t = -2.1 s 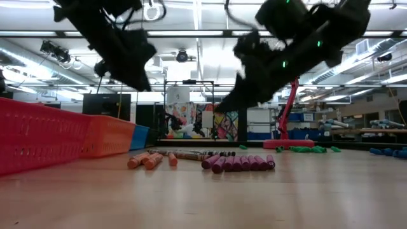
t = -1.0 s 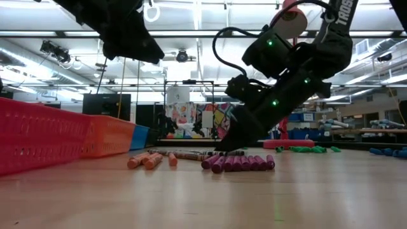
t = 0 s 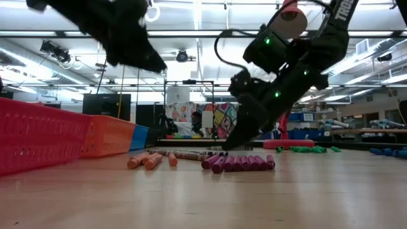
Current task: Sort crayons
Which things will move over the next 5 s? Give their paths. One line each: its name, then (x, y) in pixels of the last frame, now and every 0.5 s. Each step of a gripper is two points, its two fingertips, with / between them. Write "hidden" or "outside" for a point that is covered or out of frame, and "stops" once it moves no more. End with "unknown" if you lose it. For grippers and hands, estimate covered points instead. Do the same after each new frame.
dark brown crayon: (227, 148) (223, 101) (222, 60) (222, 34) (218, 16) (218, 11) (218, 4) (218, 1) (217, 4) (216, 21) (197, 45)
robot's left gripper: (161, 75)/(165, 71) (171, 77)/(176, 75) (182, 75)/(187, 74) (186, 47)/(190, 40) (200, 11)/outside outside outside outside outside (223, 2)/outside (207, 33)/(207, 32)
robot's right gripper: (223, 146)/(223, 146) (213, 95)/(213, 95) (216, 57)/(217, 58) (216, 31)/(217, 31) (211, 13)/(212, 14) (209, 6)/(210, 7) outside outside outside (214, 4)/(219, 8) (219, 27)/(224, 28)

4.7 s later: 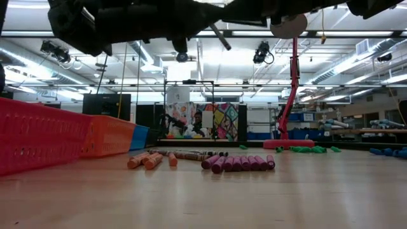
dark brown crayon: (216, 31) (184, 54) (153, 81) (123, 107) hidden hidden hidden hidden hidden hidden hidden
dark brown crayon: (217, 153) (217, 153) (217, 153) (217, 153) (217, 153) (217, 153) (217, 153) (218, 153) (219, 153) (219, 153) (226, 153)
robot's left gripper: (222, 17)/(223, 15) (193, 42)/(194, 41) (155, 87)/(157, 87) (130, 108)/(132, 107) (119, 129)/(123, 130) (129, 119)/(138, 120) (156, 97)/(163, 97) (165, 87)/(172, 86) stops
robot's right gripper: (217, 17)/(222, 19) (217, 43)/(221, 44) (213, 55)/(216, 58) (212, 56)/(216, 58) (212, 54)/(216, 57) (213, 66)/(216, 69) (234, 99)/(237, 101) (217, 130)/(223, 129) (208, 148)/(214, 147) (213, 157)/(219, 157) (217, 160)/(223, 160)

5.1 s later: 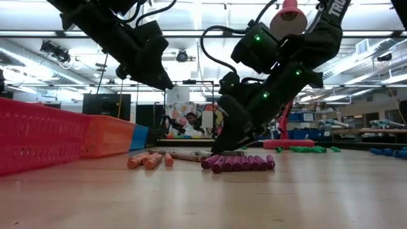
dark brown crayon: (227, 153) (229, 151) (226, 135) (215, 90) (202, 41) (193, 19) (193, 18) (189, 25) (179, 46) (169, 67) (150, 88)
robot's left gripper: (165, 88)/(172, 87) (165, 89)/(172, 87) (171, 84)/(176, 80) (177, 48)/(178, 38) (175, 11)/outside (186, 0)/outside outside outside (197, 16)/(196, 14) (180, 56)/(181, 54) (149, 96)/(151, 95)
robot's right gripper: (219, 161)/(224, 161) (222, 162)/(223, 162) (218, 129)/(219, 129) (208, 87)/(209, 87) (193, 37)/(194, 37) (186, 13)/(187, 14) (187, 13)/(188, 14) (187, 10)/(188, 11) (191, 24)/(197, 27) (203, 77)/(209, 77) (208, 91)/(213, 90)

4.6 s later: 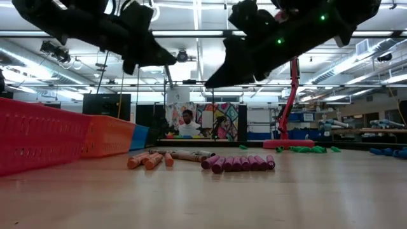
dark brown crayon: (167, 71) (146, 92) (124, 113) hidden hidden hidden hidden hidden hidden hidden hidden
dark brown crayon: (203, 153) (203, 153) (203, 153) (203, 153) (203, 153) (203, 153) (214, 154) (219, 154) (220, 144) (218, 122) (201, 59)
robot's left gripper: (174, 63)/(175, 61) (147, 98)/(149, 97) (132, 112)/(134, 111) (120, 122)/(124, 121) (127, 117)/(134, 114) (135, 92)/(142, 91) (138, 85)/(144, 84) (139, 85)/(144, 83) (139, 86)/(145, 84) (150, 76)/(155, 73) (156, 39)/(154, 30)
robot's right gripper: (206, 87)/(212, 86) (208, 91)/(213, 90) (208, 92)/(214, 91) (208, 91)/(214, 91) (207, 113)/(213, 113) (199, 144)/(206, 142) (216, 158)/(222, 156) (228, 167)/(231, 165) (229, 160)/(230, 159) (224, 123)/(225, 122) (208, 62)/(210, 62)

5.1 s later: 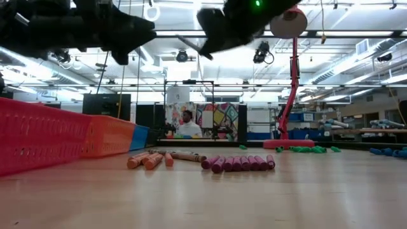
dark brown crayon: (195, 48) (176, 23) (164, 8) (161, 10) (157, 11) (154, 14) (157, 32) (155, 61) (146, 89) (134, 97) (118, 109)
robot's left gripper: (156, 34)/(154, 25) (155, 17)/(150, 7) outside outside outside outside (164, 14)/(164, 12) (166, 58)/(167, 57) (154, 89)/(156, 88) (141, 92)/(143, 92) (127, 105)/(129, 104)
robot's right gripper: (200, 52)/(202, 52) (172, 18)/(174, 18) (166, 10)/(167, 11) (164, 9)/(165, 10) (157, 14)/(158, 15) (156, 16)/(158, 18) (160, 34)/(167, 39) (183, 55)/(192, 58) (208, 84)/(216, 82) (219, 100)/(227, 97) (216, 99)/(225, 96)

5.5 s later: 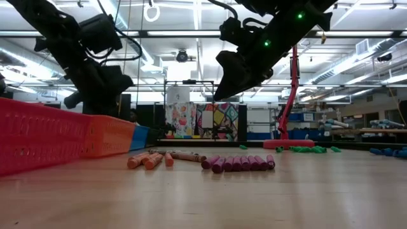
dark brown crayon: (182, 153) (182, 153) (182, 153) (182, 153) (184, 153) (192, 153) (198, 154) (201, 153) (202, 138) (198, 88) (193, 53)
robot's left gripper: (116, 123)/(118, 122) (116, 122)/(123, 121) (137, 96)/(143, 94) (159, 68)/(163, 64) (162, 60)/(166, 55) (162, 60)/(166, 55) (161, 62)/(165, 57) (161, 63)/(165, 58) (159, 65)/(163, 61) (162, 61)/(164, 57) (165, 35)/(163, 28)
robot's right gripper: (215, 98)/(224, 96) (215, 99)/(223, 97) (195, 99)/(203, 100) (184, 116)/(194, 117) (180, 137)/(190, 135) (182, 153)/(191, 150) (189, 159)/(194, 158) (193, 157)/(194, 157) (197, 140)/(198, 140) (202, 85)/(204, 85) (195, 50)/(197, 50)

